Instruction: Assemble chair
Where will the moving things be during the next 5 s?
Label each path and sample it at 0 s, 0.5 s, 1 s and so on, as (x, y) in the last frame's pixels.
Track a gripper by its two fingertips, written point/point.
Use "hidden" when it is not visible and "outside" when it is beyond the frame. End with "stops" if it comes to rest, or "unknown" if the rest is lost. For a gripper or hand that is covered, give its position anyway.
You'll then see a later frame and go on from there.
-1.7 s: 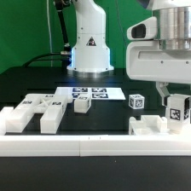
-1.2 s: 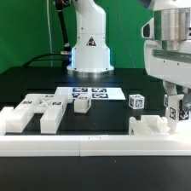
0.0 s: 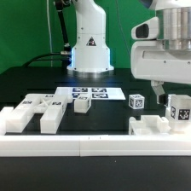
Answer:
gripper: (166, 104)/outside (163, 106)/outside (163, 107)/outside (172, 107)/(189, 107) (173, 106)/(188, 108) (174, 106)/(186, 109) (168, 104)/outside (164, 105)/outside (165, 107)/outside (164, 109)/outside (171, 108)/(187, 107)

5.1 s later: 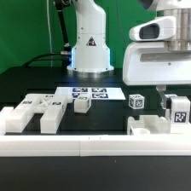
gripper: (170, 108)/(187, 108) (169, 107)/(185, 109) (173, 106)/(184, 110) (170, 105)/(187, 111) (164, 105)/outside (166, 108)/outside (165, 109)/outside (173, 109)/(188, 108) (172, 108)/(188, 109) (173, 107)/(187, 110) (174, 107)/(185, 110)

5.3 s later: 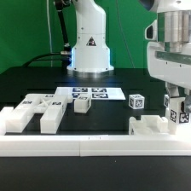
gripper: (177, 107)/(185, 111) (175, 105)/(189, 113) (170, 104)/outside (165, 106)/outside (165, 108)/outside (174, 108)/(189, 107) (173, 107)/(189, 108) (173, 106)/(188, 108) (175, 105)/(186, 109) (174, 104)/(189, 110) (168, 104)/outside

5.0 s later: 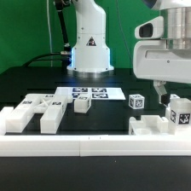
white chair leg: (181, 118) (181, 118) (181, 118) (179, 118) (174, 117) (169, 117) (167, 117) stops
white chair seat: (159, 130) (159, 130) (159, 130) (158, 130) (154, 129) (150, 128) (148, 128) stops
gripper: (168, 104)/outside (165, 106)/outside (164, 108)/outside (169, 108)/(189, 107) (167, 107)/(184, 107) (160, 106)/(177, 108) (150, 93)/(187, 96) (146, 89)/(182, 91) (114, 83)/(147, 84) (85, 88)/(116, 89) (70, 88)/(98, 90)

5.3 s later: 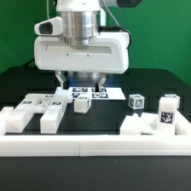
gripper: (67, 89)/(95, 91) (66, 91)/(92, 93) (67, 90)/(94, 92) (66, 94)/(93, 94) (66, 97)/(92, 98) (68, 98)/(93, 99) (69, 97)/(94, 98) (71, 99)/(97, 99) (71, 100)/(97, 101) (71, 102)/(97, 103) (70, 104)/(94, 105)

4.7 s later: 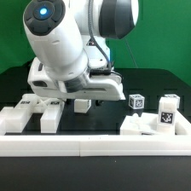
white chair leg: (83, 103) (83, 103) (84, 100) (93, 78) (93, 80) (100, 77) (109, 82) (115, 87) (131, 89) (138, 94) (137, 100)
gripper: (70, 103)/(95, 104) (74, 105)/(90, 106) (76, 102)/(88, 103) (85, 80)/(98, 80) (85, 84)/(98, 84) (94, 72)/(108, 71) (96, 75)/(112, 74) (108, 76)/(123, 76) (127, 78)/(143, 78) (131, 78)/(147, 77) (128, 90)/(144, 90)

